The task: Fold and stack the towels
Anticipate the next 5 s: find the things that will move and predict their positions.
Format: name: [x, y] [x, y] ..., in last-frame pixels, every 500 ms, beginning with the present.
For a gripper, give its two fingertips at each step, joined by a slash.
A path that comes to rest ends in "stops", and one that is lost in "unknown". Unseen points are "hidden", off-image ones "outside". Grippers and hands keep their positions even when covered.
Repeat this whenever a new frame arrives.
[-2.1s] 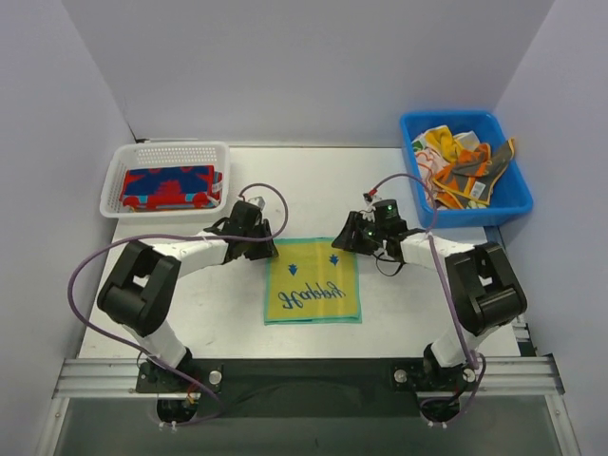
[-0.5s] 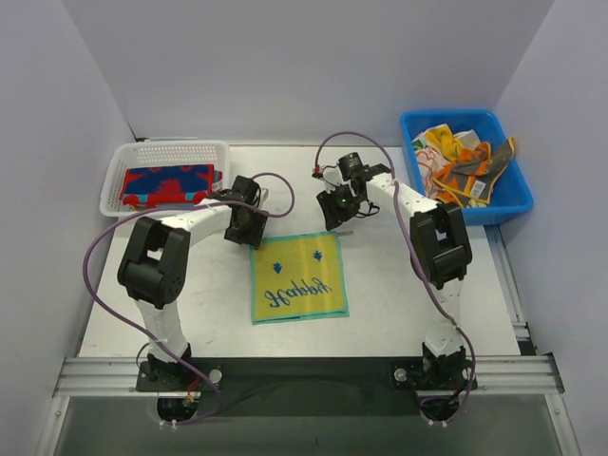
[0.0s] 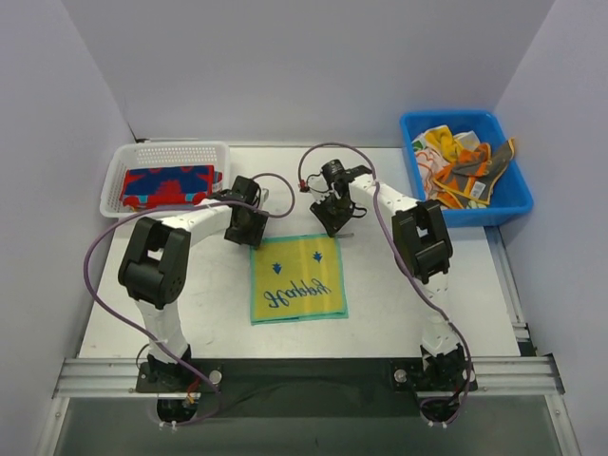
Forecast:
yellow, teal and blue towel: [298, 278] [295, 279] [295, 279] [294, 279] [295, 277] [298, 275] [301, 266] [300, 267] [299, 283] [299, 293] [299, 291]
robot's left gripper: [240, 242]/[258, 246] [238, 241]/[256, 244] [243, 239]/[257, 240] [250, 238]/[256, 238] [253, 236]/[261, 237] [257, 236]/[257, 236] [260, 224]/[260, 224] [256, 229]/[256, 229] [253, 274]/[253, 274] [251, 301]/[251, 301] [251, 292]/[251, 292]
robot's right gripper: [328, 233]/[331, 229] [331, 235]/[331, 235] [332, 235]/[332, 235] [333, 236]/[333, 236] [334, 237]/[334, 237] [335, 237]/[335, 237] [341, 220]/[341, 220] [344, 229]/[344, 229] [341, 273]/[341, 273] [340, 300]/[340, 300] [341, 288]/[341, 288]

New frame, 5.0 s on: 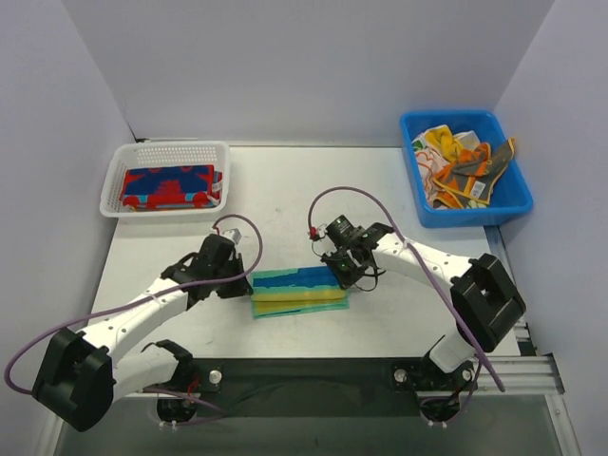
yellow, teal and blue towel: [299, 291] [299, 288] [299, 289] [299, 291] [299, 291] [297, 295] [298, 286] [300, 276] [306, 265] stops
robot's left gripper: [250, 290]/[251, 290] [249, 268]/[249, 268] [250, 296]/[251, 296] [240, 289]/[259, 284] [267, 295]/[279, 293] [264, 312]/[278, 311] [267, 274]/[276, 272] [266, 275]/[268, 274] [266, 246]/[271, 244] [271, 268]/[276, 266] [266, 282]/[269, 281]
robot's right gripper: [341, 284]/[341, 284] [338, 253]/[338, 253] [340, 280]/[340, 280] [334, 277]/[343, 269] [332, 292]/[335, 290] [339, 305]/[340, 305] [304, 263]/[321, 260] [303, 265]/[316, 265] [321, 235]/[335, 237] [306, 247]/[317, 247] [314, 267]/[324, 269]

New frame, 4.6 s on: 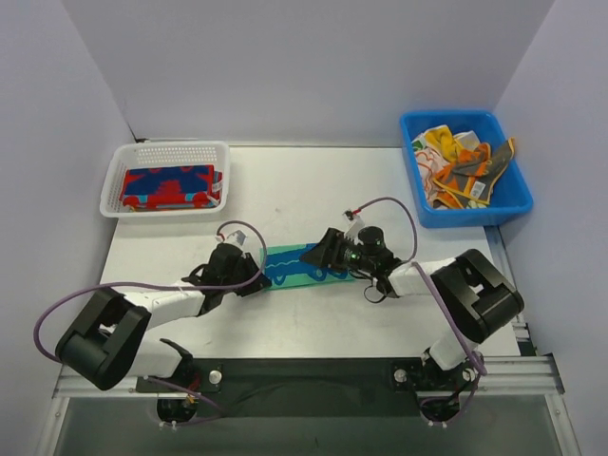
robot's left gripper: [267, 283]/[270, 282] [265, 283]/[269, 281] [264, 283]/[267, 281] [263, 283]/[266, 282] [256, 285]/[264, 281] [211, 246]/[237, 233] [190, 268]/[218, 255] [190, 268]/[218, 255] [190, 268]/[218, 255] [192, 270]/[221, 258] [231, 277]/[253, 261]
robot's right gripper: [304, 260]/[314, 261] [324, 264]/[334, 268] [338, 259]/[346, 265] [324, 238]/[332, 244] [340, 233]/[349, 239] [288, 245]/[304, 234] [271, 296]/[279, 280] [269, 287]/[276, 273] [267, 285]/[274, 271] [268, 281]/[268, 281] [280, 283]/[280, 283]

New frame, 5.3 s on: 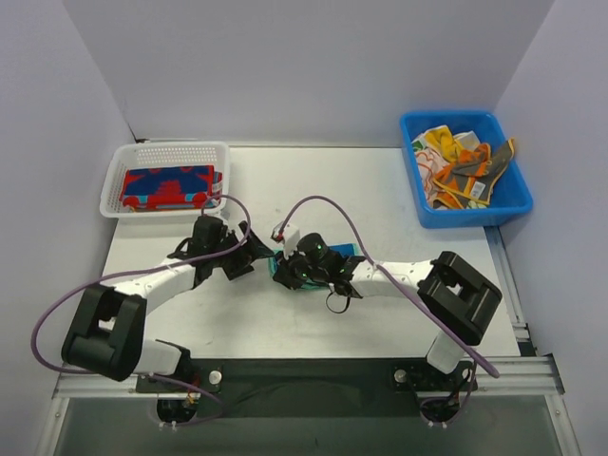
yellow, teal and blue towel: [313, 267] [311, 268] [311, 268] [310, 268] [308, 269] [304, 270] [273, 240] [226, 188] [204, 173] [191, 169] [180, 173]
robot's left gripper: [253, 268]/[273, 252] [270, 270]/[287, 253] [268, 271]/[285, 252] [269, 277]/[286, 258] [266, 266]/[272, 258] [264, 261]/[264, 261] [244, 206]/[244, 206] [193, 161]/[193, 161] [167, 150]/[167, 149] [152, 151]/[152, 150] [145, 147]/[145, 147]
robot's right gripper: [276, 275]/[276, 275] [273, 274]/[273, 274] [273, 275]/[274, 274] [274, 273]/[275, 273] [275, 273]/[275, 273] [269, 284]/[285, 265] [306, 271]/[330, 250] [327, 280]/[352, 259] [328, 273]/[352, 251] stops

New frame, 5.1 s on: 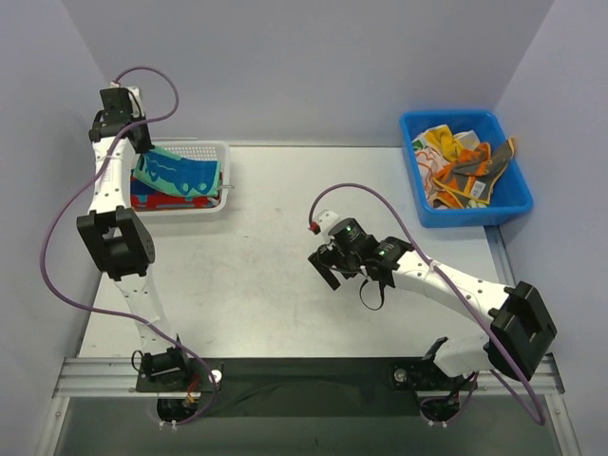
orange and grey towel: [472, 176] [472, 176] [472, 176] [472, 176] [473, 175] [472, 168] [467, 171] [463, 180] [454, 171] [411, 137] [343, 133]
yellow and white towel: [450, 145] [450, 145] [450, 145] [450, 145] [450, 145] [450, 145] [451, 147] [451, 148] [452, 149] [455, 153] [460, 156]
white floral towel: [437, 172] [437, 172] [437, 172] [437, 172] [437, 172] [438, 172] [438, 174] [438, 178] [441, 180] [446, 182] [448, 183]
robot's left gripper: [143, 149]/[143, 149] [110, 162]/[143, 157] [159, 156]/[196, 152] [209, 250]/[241, 253] [215, 254]/[245, 259] stops
robot's right gripper: [328, 273]/[351, 250] [333, 269]/[357, 247] [394, 182]/[429, 185] [453, 167]/[476, 180] [454, 171]/[457, 173] [475, 139]/[478, 140] [447, 169]/[456, 173] [455, 181]/[455, 181] [466, 123]/[467, 123] [409, 84]/[410, 84] [338, 132]/[339, 132]

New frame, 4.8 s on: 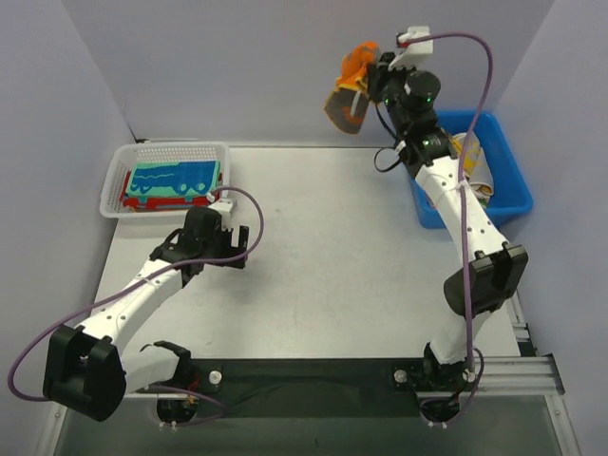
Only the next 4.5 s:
orange and grey towel: [352, 87] [323, 223] [317, 251] [317, 251] [319, 253] [321, 266] [323, 277] stops
robot's left gripper: [216, 250]/[247, 255] [213, 245]/[244, 249] [236, 238]/[266, 238] [270, 206]/[291, 206] [278, 211]/[297, 214] [277, 222]/[288, 223] [270, 229]/[282, 230] [273, 230]/[282, 231] stops
robot's right gripper: [372, 61]/[372, 61] [311, 278]/[322, 273] [354, 251]/[373, 251] [343, 238]/[361, 237] [330, 258]/[345, 257] [342, 301]/[356, 301] [345, 249]/[362, 249] [333, 205]/[350, 207] [328, 189]/[345, 192] [323, 198]/[338, 199]

